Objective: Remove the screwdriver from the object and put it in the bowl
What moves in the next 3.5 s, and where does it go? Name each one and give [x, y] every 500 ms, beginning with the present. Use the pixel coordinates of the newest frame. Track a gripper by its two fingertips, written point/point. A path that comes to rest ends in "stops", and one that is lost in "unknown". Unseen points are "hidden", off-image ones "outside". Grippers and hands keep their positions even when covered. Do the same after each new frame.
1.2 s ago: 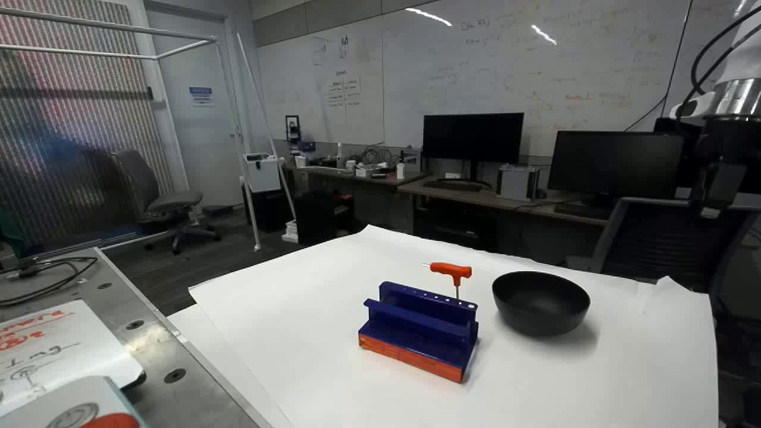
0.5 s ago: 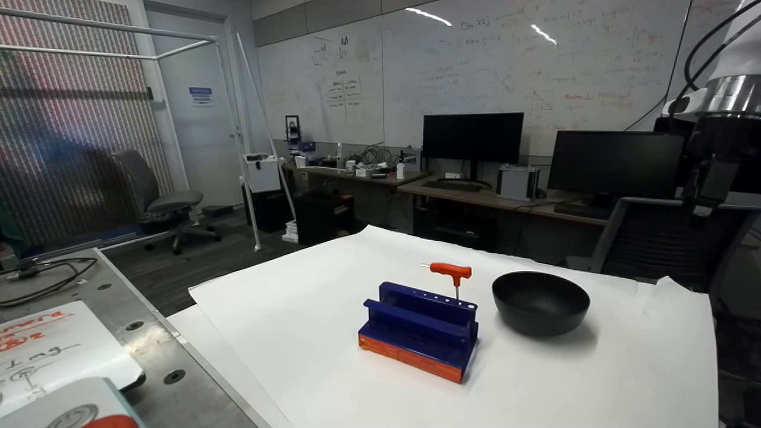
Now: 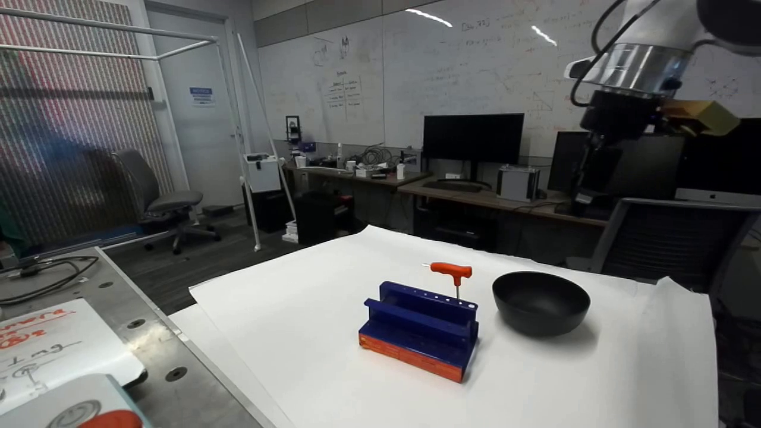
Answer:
orange T-handle screwdriver: [452, 281] [452, 281] [452, 281] [454, 276] [469, 253] [505, 208] [506, 241] [506, 274]
blue and orange tool holder: [420, 331] [420, 331] [420, 331] [422, 327] [427, 321] [436, 319] stops
gripper: [569, 199]/[572, 217] [495, 236]/[491, 265] [470, 259]/[462, 289] [457, 273]/[453, 288] [463, 252]/[460, 260] [521, 187]/[518, 195] [547, 239]/[544, 248] [530, 275]/[521, 295]

